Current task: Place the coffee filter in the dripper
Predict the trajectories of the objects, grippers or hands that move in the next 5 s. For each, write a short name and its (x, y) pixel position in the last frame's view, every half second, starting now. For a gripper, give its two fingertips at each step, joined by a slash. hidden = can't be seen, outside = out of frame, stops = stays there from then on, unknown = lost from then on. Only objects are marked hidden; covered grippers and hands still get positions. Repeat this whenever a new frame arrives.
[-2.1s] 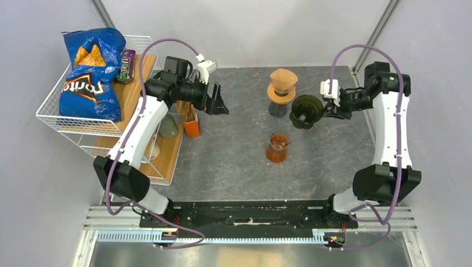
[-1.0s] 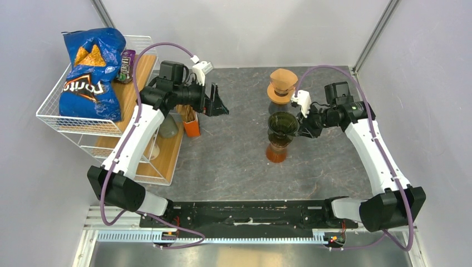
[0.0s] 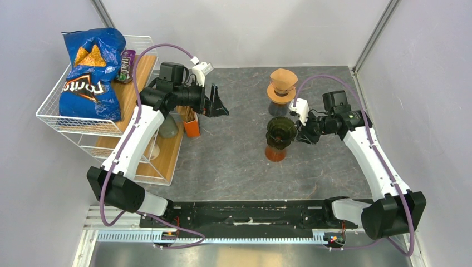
dark green coffee dripper: (281, 132) (271, 133) (263, 133) stops
glass server with amber base: (277, 147) (268, 147) (261, 148) stops
robot's left gripper: (215, 107)/(228, 112) (215, 107)/(228, 112) (215, 107)/(228, 112) (215, 107)/(228, 112) (215, 107)/(228, 112) (215, 107)/(228, 113) (210, 101)/(224, 107) (195, 96)/(205, 99) (180, 96)/(188, 98) (176, 97)/(182, 98) (179, 100)/(183, 101)
robot's right gripper: (295, 139)/(296, 137) (286, 140)/(286, 137) (274, 139)/(275, 137) (276, 138)/(277, 136) (276, 139)/(277, 136) (275, 143)/(278, 134) (273, 144)/(281, 125) (276, 130)/(288, 111) (278, 130)/(291, 113) stops

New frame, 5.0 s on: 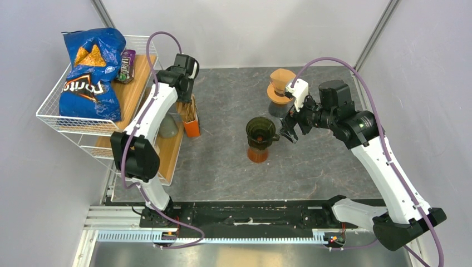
brown paper coffee filter: (189, 111) (189, 111) (202, 96) (220, 77) (230, 75) (236, 84) (239, 90) (239, 92) (239, 94) stops
robot's left gripper: (179, 100)/(183, 101) (181, 102)/(181, 102) (186, 81)/(186, 81) (219, 74)/(219, 74) (233, 83)/(233, 83) (238, 89)/(238, 89) (241, 94)/(241, 94) stops
robot's right gripper: (279, 131)/(292, 113) (279, 132)/(293, 115) (277, 127)/(290, 109) (260, 114)/(273, 93) (249, 107)/(261, 84) (251, 103)/(258, 88) (254, 100)/(256, 96) (256, 100)/(256, 100) (256, 102)/(256, 102) (256, 112)/(267, 87) (258, 109)/(266, 83)

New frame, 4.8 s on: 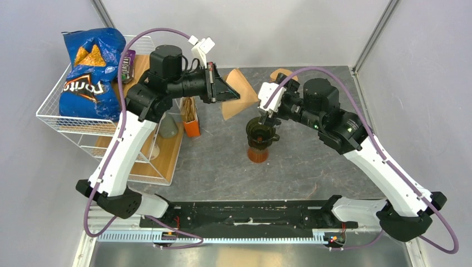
brown paper coffee filter: (237, 94) (236, 98) (237, 99) (238, 98) (238, 99) (238, 99) (239, 101) (240, 106) (243, 105) (251, 106) (249, 90)
robot's left gripper: (240, 95)/(240, 95) (240, 98)/(240, 98) (243, 101)/(243, 101) (243, 100)/(243, 100) (248, 99)/(249, 99) (236, 94)/(244, 94) (207, 84)/(218, 97) (228, 100)/(233, 111) (240, 103)/(240, 103) (238, 106)/(238, 106) (238, 93)/(238, 93)
robot's right gripper: (260, 109)/(271, 83) (253, 111)/(259, 85) (248, 111)/(252, 90) (249, 105)/(251, 97) (249, 103)/(250, 100) (251, 102)/(251, 102) (254, 108)/(254, 108) (251, 117)/(251, 117) (253, 120)/(256, 109) (291, 115)/(311, 102) (289, 114)/(308, 99)

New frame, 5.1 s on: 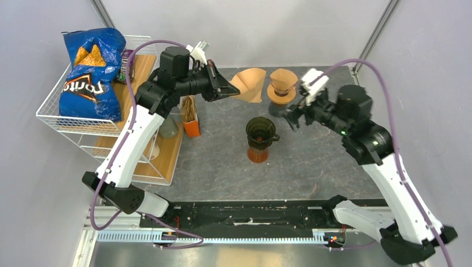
brown paper coffee filter: (249, 85) (251, 83) (251, 82) (248, 94) (254, 112) (258, 123) (259, 126) stops
robot's left gripper: (239, 91)/(239, 91) (243, 86)/(243, 86) (245, 91)/(245, 91) (243, 92)/(243, 92) (248, 110)/(248, 110) (251, 120)/(251, 120) (251, 123)/(254, 123) (234, 118)/(248, 118) (234, 122)/(249, 123) (236, 126)/(251, 125) (237, 128)/(252, 126)
robot's right gripper: (281, 111)/(298, 92) (257, 106)/(272, 85) (256, 98)/(264, 85) (266, 111)/(282, 90) (301, 115)/(323, 104) (290, 117)/(310, 109) (282, 118)/(300, 111) (274, 122)/(290, 114) (268, 123)/(283, 115) (267, 129)/(282, 122) (269, 133)/(284, 125)

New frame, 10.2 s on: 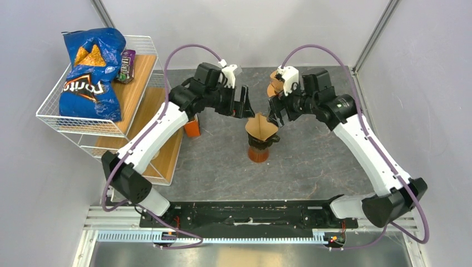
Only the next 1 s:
robot's left gripper: (237, 111)/(254, 115) (212, 90)/(232, 96) (193, 109)/(213, 115)
robot's right gripper: (269, 119)/(284, 106) (287, 96)/(308, 88) (302, 118)/(323, 116)

